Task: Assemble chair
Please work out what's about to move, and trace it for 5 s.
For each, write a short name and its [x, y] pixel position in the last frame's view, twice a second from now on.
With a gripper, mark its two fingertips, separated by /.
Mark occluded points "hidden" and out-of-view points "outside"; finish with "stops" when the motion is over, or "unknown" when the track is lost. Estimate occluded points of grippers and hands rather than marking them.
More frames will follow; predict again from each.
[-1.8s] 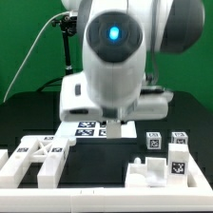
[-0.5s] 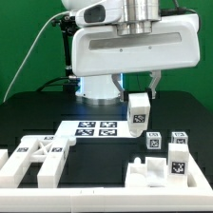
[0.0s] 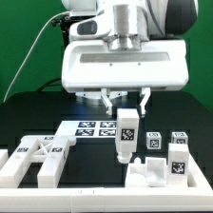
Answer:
white chair leg: [127, 134] [123, 139] [129, 147] [133, 154] [134, 156] [135, 158] [136, 160] [136, 160] [138, 160] [140, 160] [140, 160]
gripper: [117, 117]/[135, 117] [116, 121]/[134, 121] [119, 130]/[137, 130] [123, 136]/[140, 135] [128, 136]/[145, 136] [128, 143]/[145, 142] [120, 144]/[150, 143] [116, 144]/[155, 143] [117, 147]/[157, 143] [116, 150]/[156, 144] [130, 150]/[148, 148]

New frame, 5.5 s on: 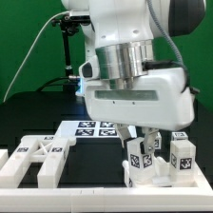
white chair leg: [140, 162] [140, 162] [141, 162] [141, 162] [141, 162] [143, 163] [145, 163] stops
white chair seat with attached leg: [161, 172] [162, 173] [162, 173] [162, 173] [163, 173] [164, 174] stops
gripper: [131, 149]/[146, 151] [132, 150]/[141, 153] [124, 151]/[163, 150] [119, 155]/[158, 149] [131, 153]/[149, 151] [140, 151]/[152, 154] [139, 149]/[155, 155] [128, 150]/[168, 151] [123, 153]/[162, 149] [134, 151]/[152, 151] [138, 150]/[152, 153]

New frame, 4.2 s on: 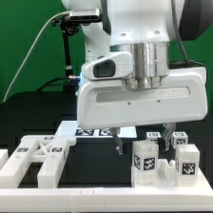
gripper: [124, 153]/[161, 149] [135, 151]/[153, 151] [141, 149]/[151, 153] [136, 149]/[155, 155] [118, 151]/[158, 152] [121, 153]/[155, 152] [131, 152]/[148, 153] [142, 149]/[151, 154] [146, 148]/[152, 155] [132, 150]/[167, 154] [126, 156]/[167, 157]

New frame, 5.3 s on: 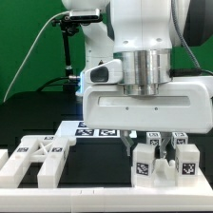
gripper: [134, 156]/[158, 157] [144, 154]/[154, 159] [151, 153]/[153, 159] [139, 153]/[163, 160] [132, 155]/[169, 159] [124, 158]/[165, 157] [135, 157]/[153, 158] [138, 155]/[153, 158] [147, 152]/[151, 159] [146, 154]/[146, 161] [147, 146]/[147, 161]

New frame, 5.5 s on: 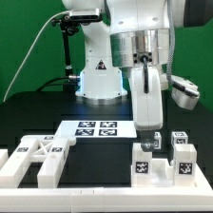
white chair leg: [142, 165] [142, 165] [142, 165] [142, 165] [142, 165] [142, 165] [141, 165] [142, 165] [142, 165] [136, 160] [106, 136]
white chair seat with attached leg: [163, 175] [163, 175] [163, 175] [163, 175] [163, 175] [163, 175] [163, 175] [163, 174] [163, 174] [157, 169] [126, 143]
gripper: [146, 135]/[149, 148] [143, 130]/[157, 141] [131, 132]/[163, 137] [118, 134]/[156, 134] [108, 137]/[146, 137] [109, 165]/[146, 167] [112, 178]/[149, 180] [124, 179]/[136, 179] [130, 178]/[132, 178] [126, 177]/[128, 177] [88, 143]/[90, 143]

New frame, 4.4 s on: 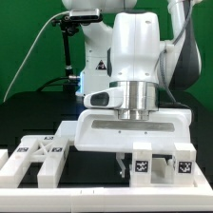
white chair leg: [142, 164] [112, 141] [103, 127] [107, 128] [111, 154] [102, 159] [98, 163] stops
white chair seat with attached leg: [163, 174] [132, 148] [121, 129] [124, 124] [126, 134] [119, 136] [115, 141] stops
gripper: [130, 178]/[132, 178] [85, 149]/[87, 149] [94, 118]/[95, 117] [97, 121]/[99, 120] [101, 130]/[103, 130] [95, 133]/[97, 133] [90, 140]/[92, 140] [82, 140]/[96, 141] [73, 140]/[104, 142] [73, 141]/[104, 143] [68, 139]/[103, 141]

